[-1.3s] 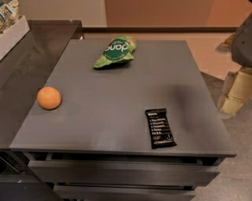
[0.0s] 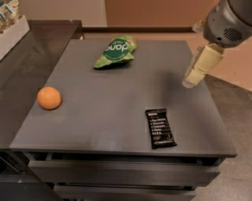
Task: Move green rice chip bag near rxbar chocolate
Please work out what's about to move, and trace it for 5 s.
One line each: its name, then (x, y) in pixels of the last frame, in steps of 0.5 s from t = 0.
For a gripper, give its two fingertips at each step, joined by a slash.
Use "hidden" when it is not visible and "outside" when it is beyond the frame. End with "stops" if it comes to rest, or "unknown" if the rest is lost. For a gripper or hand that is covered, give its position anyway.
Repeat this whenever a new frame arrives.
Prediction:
robot gripper: (187, 85)/(187, 74) (168, 78)/(169, 67) (151, 70)/(152, 60) (140, 68)/(141, 58) (133, 69)/(135, 59) (128, 70)/(130, 58) (124, 70)/(127, 58) (121, 70)/(124, 58) (119, 72)/(122, 59) (118, 68)/(122, 56) (119, 63)/(123, 54)

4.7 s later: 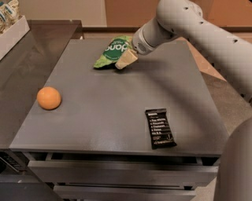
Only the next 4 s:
green rice chip bag: (117, 52) (118, 50) (122, 52) (126, 56) (131, 60) (137, 68) (141, 76) (143, 80) (141, 83)
robot gripper: (118, 67)/(122, 55) (120, 60)/(124, 54) (124, 58)/(127, 53) (129, 58)/(132, 53) (135, 58)/(137, 53) (142, 66)/(144, 60) (146, 75)/(149, 69) (148, 83)/(152, 76) (147, 96)/(155, 77)

